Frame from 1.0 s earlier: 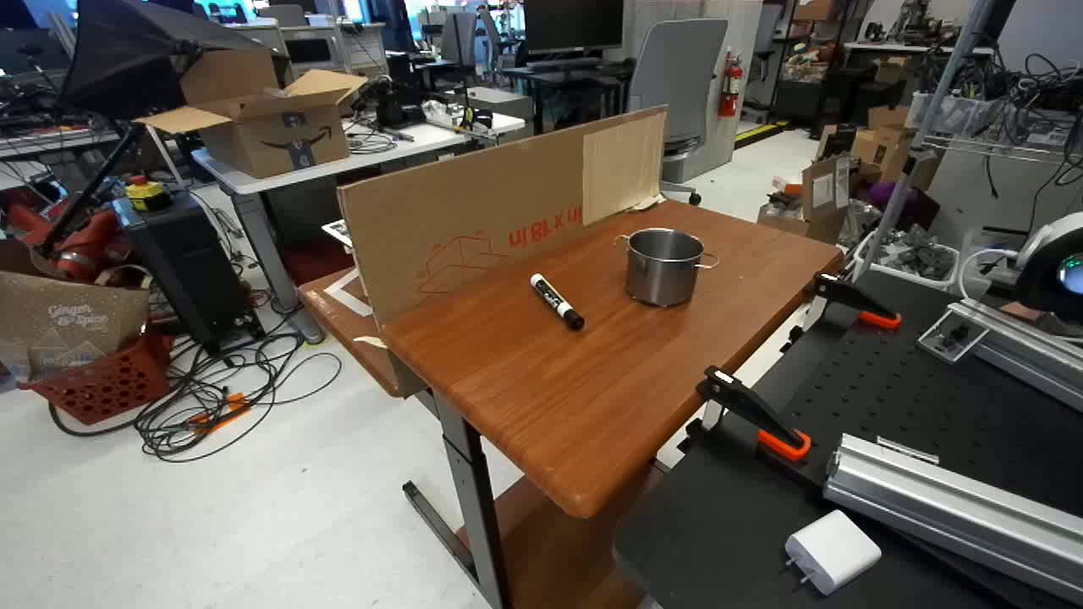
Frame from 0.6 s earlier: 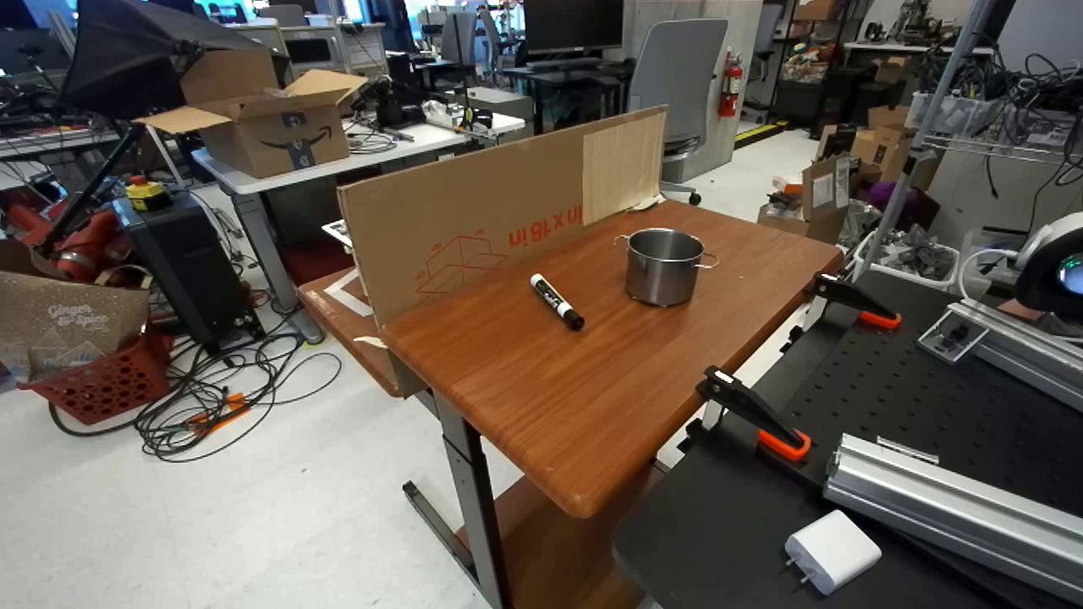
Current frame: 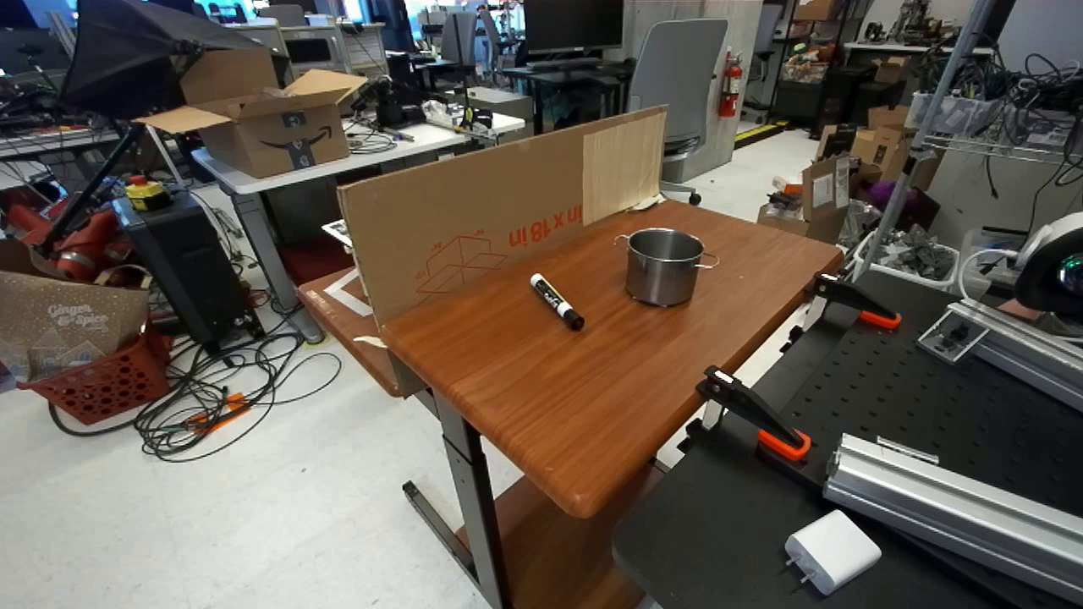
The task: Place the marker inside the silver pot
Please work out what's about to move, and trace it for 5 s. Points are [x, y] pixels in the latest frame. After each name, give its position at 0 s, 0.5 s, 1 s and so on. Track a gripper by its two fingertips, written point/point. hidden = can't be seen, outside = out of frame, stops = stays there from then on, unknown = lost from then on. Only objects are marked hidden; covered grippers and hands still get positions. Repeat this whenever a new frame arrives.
black and white marker: [557, 301] [557, 301] [557, 301] [557, 301] [557, 301] [557, 301] [557, 301] [557, 301] [554, 302] [541, 281] [538, 232]
gripper: outside outside outside [655, 69]/[568, 71] [606, 149]/[526, 152] [593, 213]/[520, 225] [578, 258]/[510, 274] [582, 276]/[520, 293] [562, 289]/[527, 299] [541, 278]/[527, 282] [534, 215]/[520, 217]

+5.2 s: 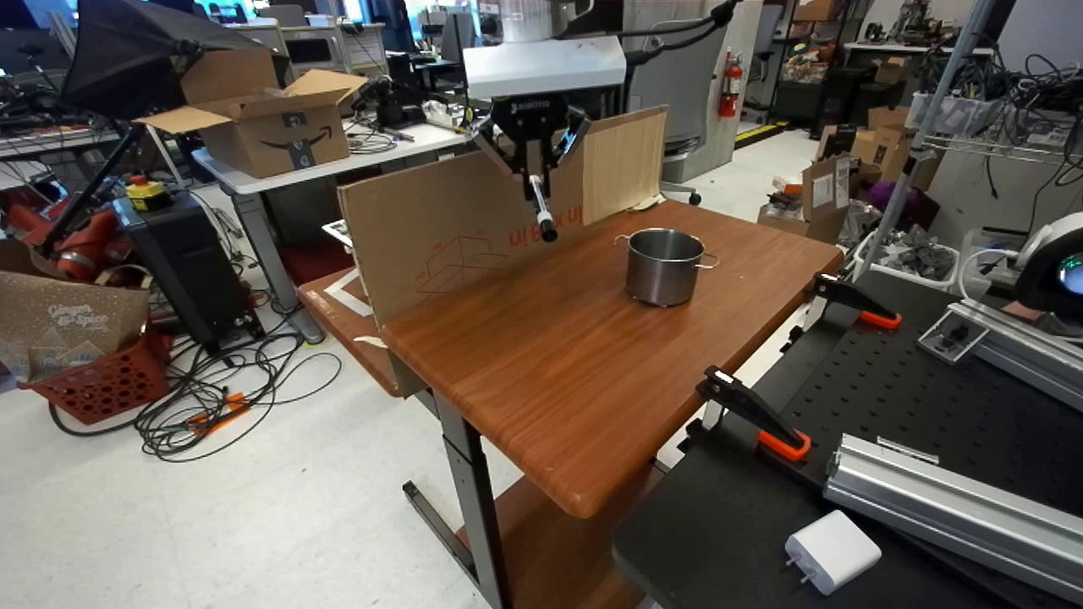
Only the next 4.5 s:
black and white marker: [541, 208] [589, 200] [628, 204] [649, 212] [662, 222] [663, 237] [662, 252] stops
gripper: [544, 193]/[529, 196] [595, 178]/[581, 181] [634, 180]/[619, 182] [658, 190]/[643, 192] [666, 203]/[651, 205] [671, 216]/[656, 218] [675, 217]/[642, 223] [683, 200]/[617, 212] [681, 174]/[611, 185] [681, 174]/[612, 186]

